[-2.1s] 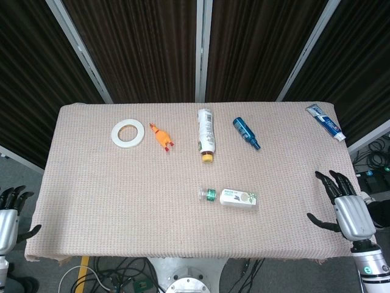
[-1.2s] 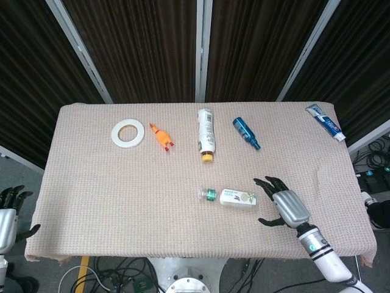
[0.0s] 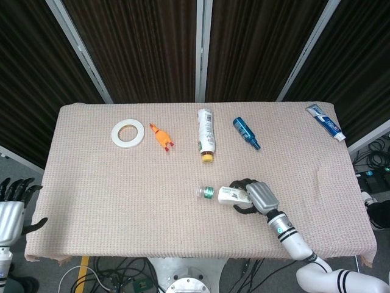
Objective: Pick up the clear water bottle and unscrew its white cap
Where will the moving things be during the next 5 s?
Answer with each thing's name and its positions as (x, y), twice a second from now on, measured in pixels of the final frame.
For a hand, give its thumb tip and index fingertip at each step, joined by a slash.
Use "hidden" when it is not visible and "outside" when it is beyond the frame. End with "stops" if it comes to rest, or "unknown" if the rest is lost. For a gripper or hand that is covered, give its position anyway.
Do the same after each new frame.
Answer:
clear water bottle: (228, 196) (211, 194) (191, 194) (187, 195) (186, 197) (187, 196) (187, 197) (186, 198) stops
white bottle cap: (199, 192) (179, 192) (156, 194) (154, 195) (153, 197) stops
left robot hand: (47, 219)/(42, 187) (102, 203)/(108, 170) (137, 200)/(145, 165) (148, 204)/(156, 170) (151, 204)/(160, 169) (152, 206)/(161, 171) (153, 206)/(162, 171) (153, 207)/(163, 172) stops
right robot hand: (234, 206)/(230, 186) (218, 204)/(211, 184) (200, 204)/(192, 183) (198, 205)/(190, 184) (197, 207)/(188, 185) (197, 206)/(188, 185) (197, 207)/(188, 185) (196, 208)/(188, 186) stops

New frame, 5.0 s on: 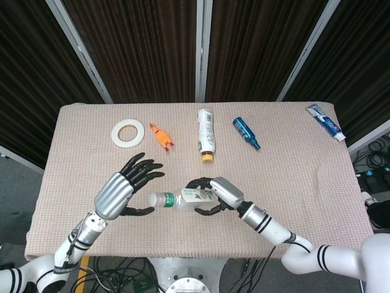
left robot hand: (154, 209)/(164, 174) (156, 210)/(165, 174) (154, 209)/(164, 175) (156, 211)/(166, 177) (156, 211)/(167, 177) (157, 211)/(168, 176) (156, 211)/(167, 176) (156, 212)/(167, 178) (156, 212)/(167, 179) (152, 212)/(161, 187) (153, 209)/(161, 191)

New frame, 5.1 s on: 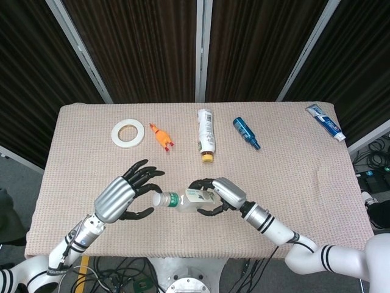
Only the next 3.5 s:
clear water bottle: (186, 200) (186, 199) (186, 198) (199, 191) (214, 183) (216, 182) (207, 187) (207, 186)
white bottle cap: (157, 199) (157, 198) (156, 197) (141, 190) (134, 189) (140, 194) stops
left robot hand: (153, 209)/(161, 192) (154, 206)/(163, 192) (154, 205)/(162, 191) (139, 198)/(146, 184) (123, 195)/(130, 179) (110, 196)/(115, 170) (86, 188)/(86, 154) (46, 200)/(40, 166)
right robot hand: (197, 210)/(189, 188) (197, 210)/(188, 188) (197, 209)/(189, 187) (210, 201)/(201, 180) (224, 193)/(216, 173) (227, 191)/(218, 172) (220, 194)/(208, 168) (261, 185)/(258, 152)

